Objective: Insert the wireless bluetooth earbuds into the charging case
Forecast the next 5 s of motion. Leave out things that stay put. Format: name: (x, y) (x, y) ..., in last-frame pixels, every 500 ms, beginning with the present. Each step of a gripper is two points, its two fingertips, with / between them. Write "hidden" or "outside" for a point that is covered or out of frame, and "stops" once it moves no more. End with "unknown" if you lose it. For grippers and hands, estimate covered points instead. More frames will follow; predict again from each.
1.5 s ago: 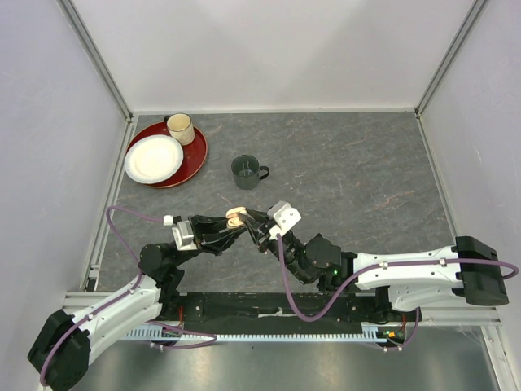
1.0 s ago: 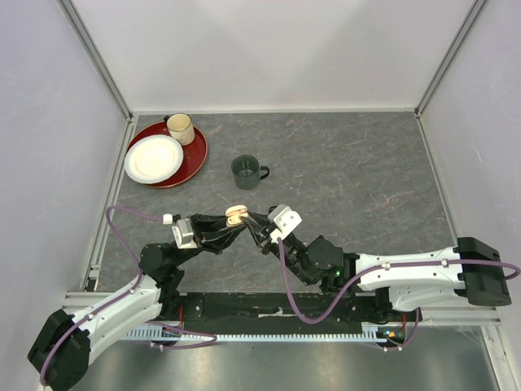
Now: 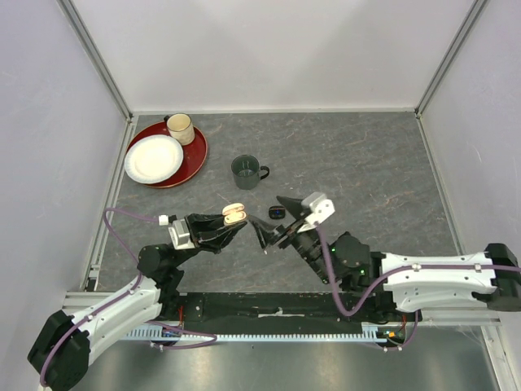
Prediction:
cream charging case: (234, 213) (228, 215) (221, 216) (218, 218) stops
cream earbud: (239, 216) (233, 217) (227, 218) (223, 219) stops
robot's left gripper: (242, 213)/(246, 220) (235, 212)/(238, 220) (231, 214)/(235, 221) (227, 215)/(231, 223) stops
robot's right gripper: (249, 214)/(275, 196) (283, 188)/(308, 187) (266, 231)/(285, 230) (257, 243)/(270, 243) (259, 243)/(271, 243) (261, 243)/(272, 244) (262, 244)/(270, 244) (262, 243)/(268, 243) (269, 240)/(273, 240) (295, 238)/(300, 239) (295, 238)/(303, 240)

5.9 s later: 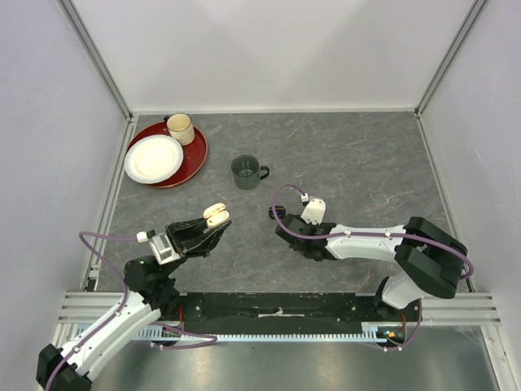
cream charging case: (217, 215) (218, 215) (220, 214) (219, 214) (218, 214) (218, 214) (220, 214) (223, 212) (225, 210) stops
cream earbud: (222, 217) (224, 216) (225, 216) (224, 216) (224, 216) (224, 216) (226, 215) (229, 214) (231, 212) stops
cream earbud: hidden hidden hidden hidden hidden hidden hidden hidden (265, 219) (268, 211) (267, 204)
robot's left gripper: (226, 212)/(230, 219) (226, 212)/(230, 219) (229, 211)/(233, 218) (228, 211)/(232, 218) (227, 211)/(231, 218) (227, 211)/(231, 218) (230, 210)/(234, 217) (232, 209)/(236, 216) (234, 208)/(238, 215) stops
robot's right gripper: (295, 238)/(303, 239) (295, 238)/(303, 240) (296, 238)/(304, 240) (295, 239)/(303, 240) (296, 240)/(302, 241) (296, 239)/(301, 239) (291, 220)/(295, 221) (289, 207)/(293, 207) (263, 220)/(266, 217) (263, 214)/(267, 211) (260, 206)/(264, 203)

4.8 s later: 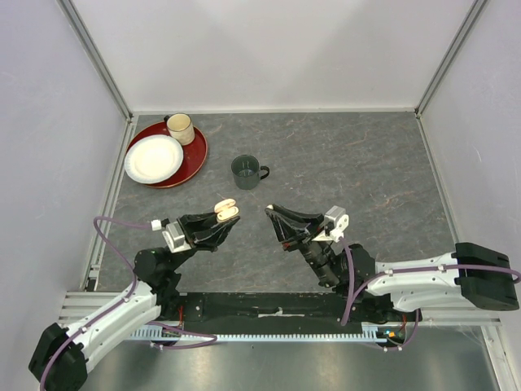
cream earbud: (269, 207) (265, 201) hidden hidden hidden hidden (296, 248) (296, 248) (295, 241) (287, 207) (272, 194)
robot's right gripper: (267, 208)/(271, 205) (262, 202)/(266, 199) (307, 217)/(311, 218) (309, 239)/(313, 240) (302, 246)/(306, 246) (297, 244)/(301, 244) (292, 242)/(298, 242) (292, 241)/(296, 241) (294, 238)/(298, 238) (287, 199)/(291, 199) (273, 188)/(276, 186)

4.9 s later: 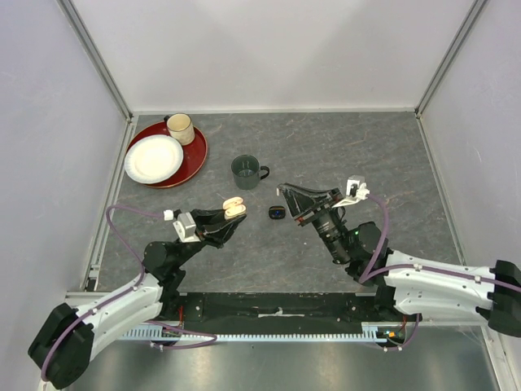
cream earbud: (278, 191) (260, 196) (248, 198) (239, 203) (230, 209) (226, 212) (224, 213) (224, 213) (223, 213) (223, 213) (228, 217)
robot's right gripper: (280, 185)/(283, 184) (254, 195)/(257, 193) (247, 195)/(250, 193) (235, 201)/(237, 199) (227, 205)/(230, 203) (226, 205)/(228, 203) (225, 206)/(228, 204) (225, 209)/(229, 206) (226, 209)/(230, 206) (221, 212)/(231, 205) (230, 198)/(252, 186)

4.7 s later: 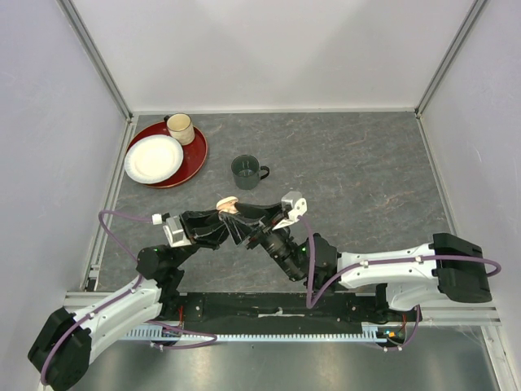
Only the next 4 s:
cream charging case: (228, 207) (235, 214) (246, 226) (253, 218) (263, 213) (274, 226) stops
cream earbud: (233, 210) (240, 217) (251, 228) hidden hidden hidden hidden hidden hidden
cream earbud: (223, 213) (230, 219) (241, 229) hidden hidden hidden hidden hidden hidden
robot's left gripper: (237, 207)/(241, 213) (243, 213)/(246, 221) (254, 225)/(255, 233) (258, 228)/(259, 236) (268, 207)/(271, 212) (276, 232)/(279, 232) (280, 237)/(284, 235) (277, 237)/(283, 235) (261, 239)/(273, 236)
robot's right gripper: (221, 211)/(235, 202) (236, 176)/(263, 169) (243, 197)/(268, 189) (254, 215)/(276, 209) (293, 210)/(316, 214) (314, 206)/(336, 214) (319, 205)/(341, 213) stops

